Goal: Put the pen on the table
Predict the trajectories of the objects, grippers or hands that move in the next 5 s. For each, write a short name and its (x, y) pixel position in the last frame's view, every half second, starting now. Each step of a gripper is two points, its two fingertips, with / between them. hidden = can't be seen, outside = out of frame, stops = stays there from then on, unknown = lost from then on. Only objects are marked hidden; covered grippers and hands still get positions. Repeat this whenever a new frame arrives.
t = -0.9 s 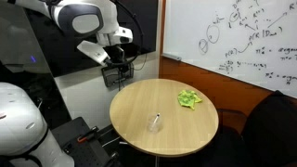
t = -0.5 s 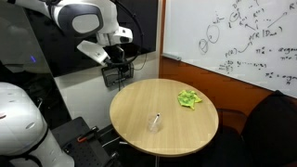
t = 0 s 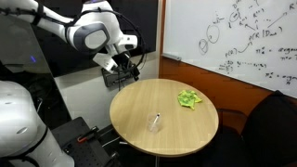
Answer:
white pen with black cap: (155, 122) (155, 122) (155, 122) (155, 122) (155, 122) (155, 122) (155, 122) (155, 121) (157, 112) (151, 106) (141, 104)
gripper: (137, 79)/(127, 73) (149, 101)/(141, 95) (153, 109)/(146, 101) (157, 116)/(152, 111) (155, 117)/(153, 115) (155, 119)/(153, 116) (157, 121)/(155, 118) (158, 120)/(157, 118) (159, 110)/(158, 109) (157, 94)/(155, 93) (138, 99)/(137, 98)

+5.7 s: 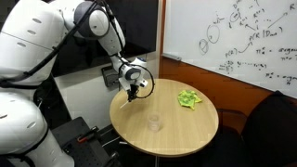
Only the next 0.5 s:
white pen with black cap: (126, 103) (131, 107)

